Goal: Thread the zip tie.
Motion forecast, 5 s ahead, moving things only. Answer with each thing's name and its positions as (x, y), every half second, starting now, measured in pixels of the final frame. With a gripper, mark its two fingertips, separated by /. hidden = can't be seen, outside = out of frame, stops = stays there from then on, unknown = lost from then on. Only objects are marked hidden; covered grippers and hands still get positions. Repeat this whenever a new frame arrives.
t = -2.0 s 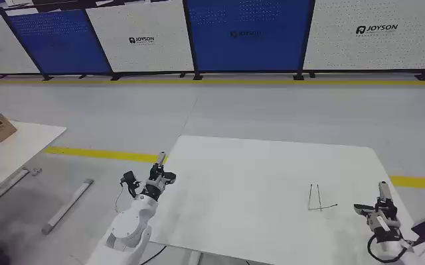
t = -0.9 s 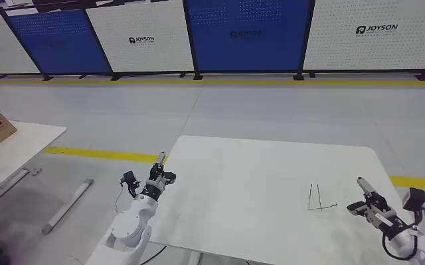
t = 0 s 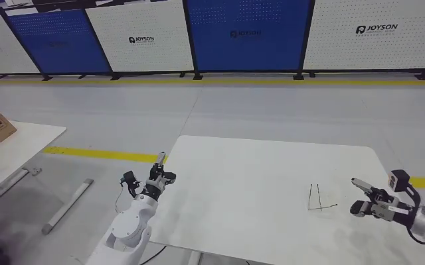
robot's right gripper: (354, 179)/(351, 207) (354, 179)/(351, 207) (329, 179)/(345, 201) (331, 179)/(346, 200) (324, 186)/(346, 207) (323, 187)/(344, 208) (322, 190)/(342, 210) (327, 193)/(344, 210) (328, 195)/(341, 208) (328, 198)/(339, 208) (333, 203)/(334, 204)

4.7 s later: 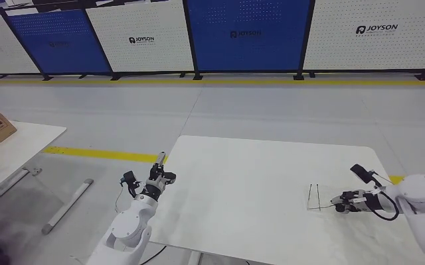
black zip tie: (323, 207) (325, 206) (327, 205) (329, 199) (314, 191) (301, 187) (290, 184) (280, 182) (276, 180) (270, 179) (264, 179)
robot's left gripper: (170, 173)/(162, 151) (170, 173)/(162, 151) (170, 173)/(162, 151) (170, 173)/(162, 151) (170, 173)/(162, 151) (170, 173)/(162, 151) (196, 184)/(187, 154) (211, 194)/(203, 162) (234, 207)/(224, 169) (235, 204)/(225, 165) (245, 209)/(237, 168)
robot's right gripper: (330, 200)/(336, 206) (334, 203)/(334, 204) (338, 201)/(339, 202) (341, 196)/(342, 197) (331, 188)/(332, 188) (312, 186)/(313, 187) (295, 178)/(295, 178) (292, 177)/(292, 177) (282, 177)/(283, 176) (279, 176)/(279, 175) (269, 180)/(269, 179)

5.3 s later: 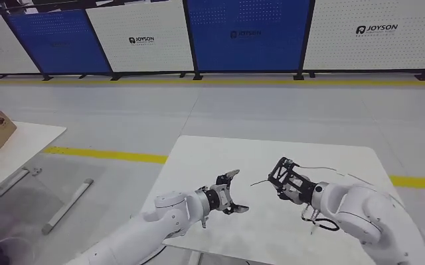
black zip tie: (263, 182) (261, 183) (258, 184) (258, 184) (257, 184) (256, 185) (253, 185) (252, 186) (249, 184) stops
robot's left gripper: (246, 209)/(237, 167) (251, 201)/(241, 160) (255, 206)/(246, 164) (259, 195)/(253, 170) (260, 187)/(258, 177) (259, 183)/(259, 182) (253, 182)/(253, 182) (254, 184)/(254, 183) (251, 180)/(251, 180) (254, 183)/(254, 183) (251, 180)/(251, 180)
robot's right gripper: (268, 180)/(269, 179) (268, 180)/(268, 180) (263, 183)/(263, 182) (263, 183)/(263, 182) (263, 183)/(263, 182) (263, 183)/(263, 182) (266, 190)/(284, 168) (275, 192)/(289, 185) (279, 190)/(282, 194) (280, 183)/(276, 195) (267, 189)/(266, 198)

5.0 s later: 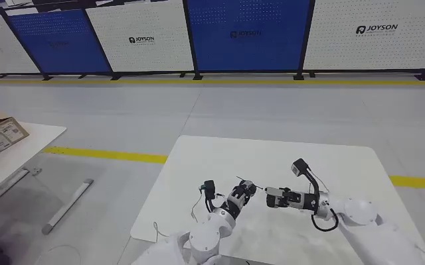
black zip tie: (250, 184) (252, 184) (252, 184) (253, 185) (254, 186) (255, 186) (255, 189) (255, 193) stops
robot's left gripper: (251, 180)/(251, 180) (251, 180)/(251, 180) (253, 182)/(253, 181) (255, 182)/(255, 182) (255, 183)/(255, 183) (253, 195)/(259, 177) (246, 197)/(254, 176) stops
robot's right gripper: (267, 189)/(266, 198) (271, 184)/(268, 196) (268, 185)/(267, 197) (263, 186)/(263, 193) (262, 190)/(262, 190) (262, 190)/(262, 190) (262, 190)/(262, 190) (264, 198)/(264, 198) stops

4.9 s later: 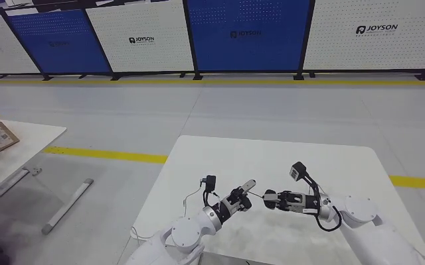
black zip tie: (252, 193) (252, 193) (252, 193) (253, 194) (253, 194) (254, 194) (252, 192) (243, 183) (234, 172) (229, 160) (227, 158)
robot's left gripper: (247, 199)/(254, 179) (249, 197)/(254, 178) (255, 189)/(256, 188) (256, 191)/(257, 189) (256, 191)/(256, 190) (256, 192)/(257, 192) (254, 190)/(255, 190) (255, 189)/(255, 189) (233, 164)/(233, 164) (230, 158)/(230, 158) (223, 149)/(223, 149)
robot's right gripper: (263, 197)/(262, 197) (263, 197)/(262, 197) (263, 197)/(262, 197) (263, 197)/(262, 197) (263, 197)/(262, 197) (263, 195)/(263, 195) (284, 185)/(277, 196) (290, 185)/(280, 198) stops

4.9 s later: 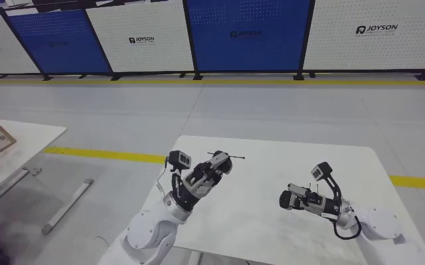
black zip tie: (226, 156) (230, 168) (234, 180) (237, 191) (221, 157) (229, 169) (236, 181) (240, 188) stops
robot's left gripper: (227, 152)/(227, 152) (233, 161)/(233, 161) (238, 190)/(238, 190) (239, 189)/(239, 189) (222, 153)/(221, 153) (223, 155)/(223, 155) (239, 183)/(239, 183) (241, 185)/(241, 185) (243, 187)/(243, 187) stops
robot's right gripper: (290, 185)/(280, 198) (290, 185)/(280, 198) (290, 185)/(280, 198) (290, 185)/(280, 198) (290, 185)/(280, 198) (290, 185)/(280, 198) (290, 185)/(280, 198) (290, 185)/(280, 198) (290, 185)/(280, 198) (290, 185)/(280, 198) (290, 190)/(293, 201)

